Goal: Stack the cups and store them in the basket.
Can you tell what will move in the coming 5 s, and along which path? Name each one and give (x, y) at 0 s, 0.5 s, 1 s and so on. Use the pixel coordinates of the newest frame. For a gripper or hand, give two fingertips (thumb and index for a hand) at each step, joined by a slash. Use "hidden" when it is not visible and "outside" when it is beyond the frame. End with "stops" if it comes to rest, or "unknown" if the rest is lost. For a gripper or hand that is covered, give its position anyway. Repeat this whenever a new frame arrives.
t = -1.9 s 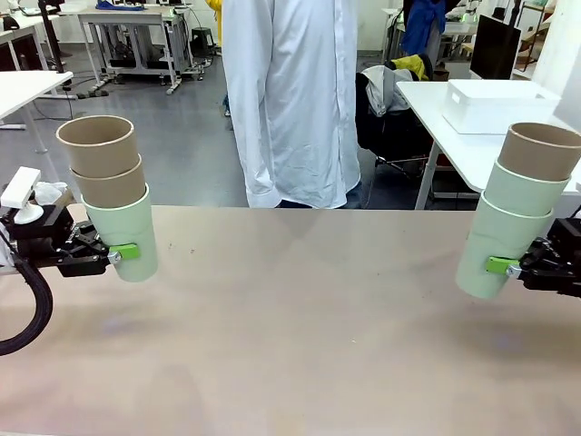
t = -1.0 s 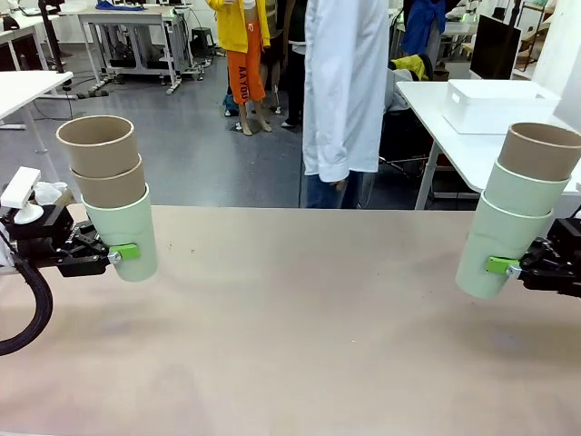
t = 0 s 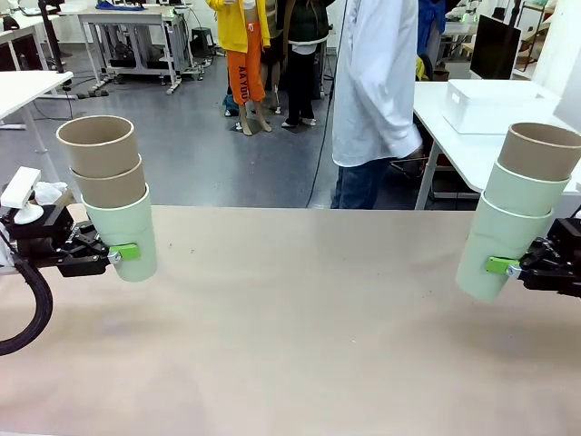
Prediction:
white plastic basket: (499, 106) (499, 106) (499, 106) (494, 89) (476, 73) (466, 74) (460, 77) (438, 97) (383, 128) (344, 148) (321, 184)
hand on the left: (420, 148)/(417, 154) (547, 69)/(539, 84) (534, 94)/(557, 95) (542, 78)/(548, 89) (506, 61)/(509, 72) (485, 60)/(489, 71) (473, 58)/(476, 72) (414, 76)/(421, 90) (317, 100)/(320, 118) (264, 115)/(259, 132) (236, 149)/(226, 163)
hand on the right: outside (463, 78)/(457, 97) (459, 86)/(457, 98) (456, 61)/(448, 76) (453, 39)/(454, 52) (455, 43)/(451, 52) (469, 46)/(467, 57) (471, 60)/(464, 74) (441, 88)/(428, 104) (416, 114)/(406, 130) (406, 151)/(398, 169)

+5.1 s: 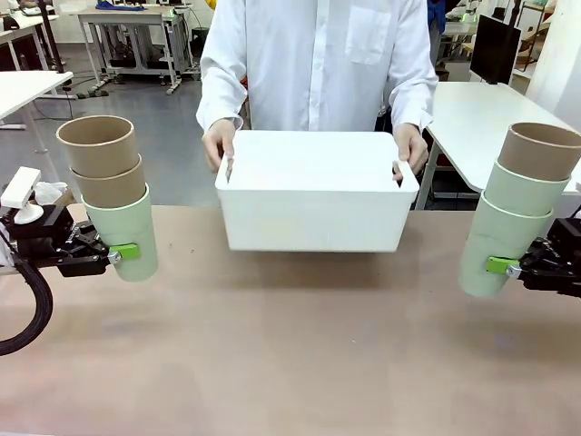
cup stack, one brown and two green: (516, 210) (516, 210) (516, 210) (516, 210) (516, 210) (516, 210) (516, 210) (516, 210) (506, 207) (457, 190) (408, 172)
white plastic basket: (316, 191) (302, 244) (304, 251) (310, 249) (306, 246) (305, 245) (304, 256) (310, 256) stops
hand on the left: (231, 156)/(219, 169) (205, 203)/(191, 214) (204, 210)/(190, 222) (207, 212)/(195, 224) (203, 206)/(190, 219) (201, 202)/(188, 215) (204, 209)/(190, 222) (221, 185)/(207, 204) (232, 164)/(217, 189) (232, 168)/(218, 192) (233, 171)/(220, 195)
hand on the right: (404, 158)/(397, 177) (409, 209)/(399, 233) (410, 217)/(401, 239) (413, 211)/(404, 233) (411, 209)/(403, 232) (414, 207)/(405, 231) (414, 229)/(404, 250) (421, 256)/(405, 271) (422, 265)/(402, 277) stops
robot's right gripper: (466, 238)/(484, 263) (466, 238)/(484, 263) (466, 238)/(484, 263) (466, 238)/(484, 263) (466, 238)/(484, 263) (466, 238)/(484, 263) (466, 238)/(484, 263) (466, 238)/(484, 263) (466, 237)/(483, 262) (467, 199)/(478, 225) (423, 173)/(425, 202)

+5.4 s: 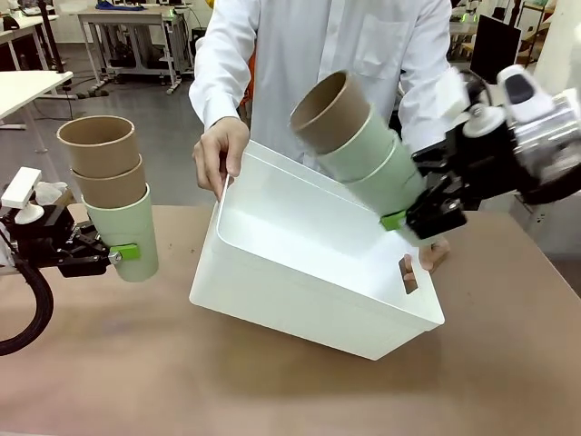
cup stack, one brown and two green: (369, 158) (342, 221) (333, 260) (330, 277) (330, 277) (318, 265) (317, 274) (315, 283) (314, 292) (316, 303) (332, 285)
hand on the left: (233, 174)/(221, 198) (234, 178)/(223, 201) (234, 182)/(223, 204) (230, 188)/(219, 210) (231, 185)/(221, 207) (232, 183)/(221, 205) (228, 188)/(217, 209) (223, 193)/(212, 212) (218, 198)/(207, 215) (216, 200)/(206, 216) (211, 203)/(200, 215)
hand on the right: (427, 267)/(407, 279) (429, 270)/(409, 281) (427, 272)/(408, 285) (422, 277)/(403, 290) (426, 275)/(407, 292) (427, 272)/(409, 286) (424, 273)/(406, 283) (422, 274)/(404, 280) (419, 275)/(402, 277) (419, 275)/(403, 274) (441, 234)/(424, 239)
robot's right gripper: (379, 197)/(374, 232) (369, 246)/(364, 279) (358, 282)/(353, 317) (353, 289)/(347, 324) (352, 290)/(346, 325) (343, 274)/(334, 308) (330, 269)/(322, 301) (328, 272)/(319, 308) (354, 243)/(345, 280) (429, 195)/(422, 225) (509, 193)/(510, 218)

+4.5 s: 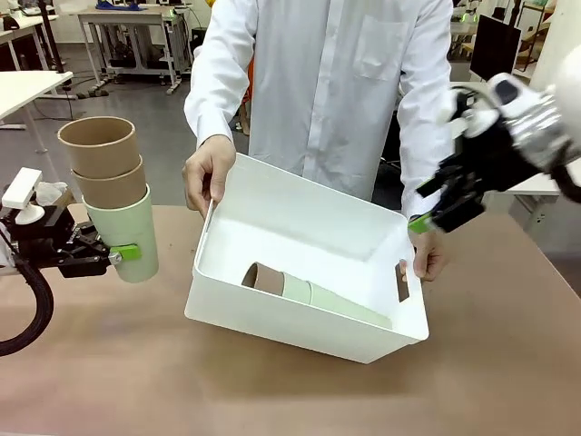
cup stack, two brown and one green: (113, 197) (113, 197) (113, 197) (113, 197) (113, 197) (113, 197) (113, 197) (113, 192) (124, 152) (167, 123) (225, 143)
cup stack, one brown and two green: (316, 303) (332, 285) (334, 277) (330, 274) (312, 275) (295, 276) (284, 276) (283, 275) (283, 277) (280, 279) (276, 283)
white plastic basket: (305, 262) (319, 252) (320, 246) (317, 243) (318, 241) (320, 238) (320, 235) (319, 234) (319, 236) (316, 238) (312, 241)
hand on the left: (216, 200)/(206, 216) (211, 203)/(200, 215) (208, 202)/(198, 215) (205, 199)/(194, 213) (205, 210)/(195, 223) (204, 221)/(196, 234) (204, 226)/(196, 239) (204, 226)/(195, 238) (203, 227)/(195, 240) (200, 229)/(192, 242) (196, 232)/(188, 245)
hand on the right: (419, 275)/(403, 274) (441, 234)/(424, 239) (441, 218)/(426, 224) (437, 217)/(421, 223) (432, 200)/(425, 207) (428, 182)/(428, 191) (424, 171)/(430, 180) (423, 170)/(429, 178) (424, 172)/(430, 181) (422, 174)/(428, 183) (418, 177)/(424, 186)
robot's left gripper: (140, 250)/(150, 221) (140, 250)/(150, 221) (140, 250)/(150, 221) (140, 250)/(150, 221) (140, 250)/(150, 221) (140, 250)/(150, 221) (140, 250)/(150, 221) (140, 250)/(149, 221) (135, 203)/(141, 177) (184, 179)/(183, 149) (241, 190)/(235, 158)
robot's right gripper: (429, 195)/(422, 225) (509, 193)/(510, 218) (518, 190)/(519, 216) stops

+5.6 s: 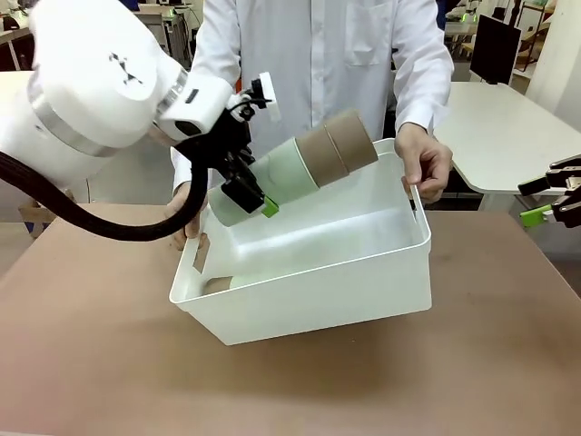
cup stack, two brown and one green: (294, 168) (300, 189) (305, 208) (308, 220) (303, 226) (296, 233) (292, 234) (288, 225) (286, 218) (291, 217) (295, 195)
cup stack, one brown and two green: (271, 287) (271, 284) (271, 282) (273, 278) (277, 277) (278, 275) (275, 269) (272, 254) (271, 242) (276, 242) (281, 219)
white plastic basket: (307, 244) (306, 242) (305, 239) (304, 236) (308, 236) (310, 235) (307, 232) (307, 225) (308, 220) (313, 220) (316, 198)
hand on the left: (192, 235)/(182, 248) (191, 235)/(182, 247) (191, 233)/(181, 246) (192, 230)/(182, 243) (195, 228)/(187, 241) (198, 225)/(189, 239) (197, 215)/(189, 228) (198, 191)/(189, 206) (199, 173)/(190, 189) (205, 173)/(194, 187) (213, 148)/(203, 164)
hand on the right: (413, 182)/(418, 190) (411, 178)/(416, 186) (407, 175)/(414, 183) (405, 174)/(411, 182) (408, 174)/(415, 182) (411, 173)/(417, 181) (411, 178)/(417, 185) (419, 181)/(424, 189) (426, 184)/(429, 192) (429, 183)/(434, 191) (428, 164)/(431, 173)
robot's left gripper: (276, 215)/(270, 187) (285, 232)/(279, 203) (284, 250)/(277, 221) (293, 257)/(285, 226) (298, 252)/(290, 219) (283, 226)/(276, 195) (216, 162)/(216, 135) (76, 161)/(94, 133) (49, 181)/(74, 151) stops

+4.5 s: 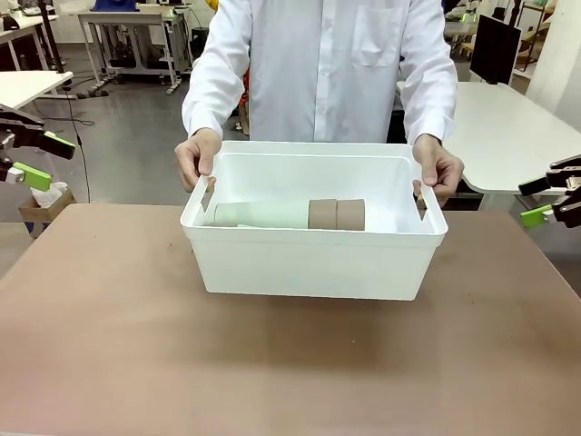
cup stack, two brown and one green: (291, 217) (295, 195) (300, 168) (294, 158) (336, 138) (401, 114) (456, 92) (485, 93) (498, 109) (498, 115) (498, 115)
cup stack, one brown and two green: (276, 242) (281, 219) hidden hidden hidden hidden hidden hidden hidden hidden hidden
white plastic basket: (313, 220) (316, 198) (320, 168) (314, 157) (344, 137) (404, 114) (457, 90) (484, 90) (498, 105) (499, 110) (499, 110)
hand on the left: (205, 173)/(194, 187) (213, 148)/(203, 164) (234, 128)/(226, 143) (237, 125)/(232, 140) (277, 112)/(277, 128) (360, 95)/(364, 111) (445, 79)/(449, 91) (496, 81)/(500, 92) (520, 98)/(523, 110) (492, 117)/(490, 127) (413, 150)/(399, 157)
hand on the right: (429, 183)/(434, 191) (428, 164)/(431, 173) (411, 136)/(414, 145) (385, 128)/(389, 135) (406, 96)/(399, 111) (443, 74)/(437, 88) (471, 54)/(466, 66) (474, 55)/(471, 66) (481, 72)/(476, 81) (484, 77)/(478, 85) outside

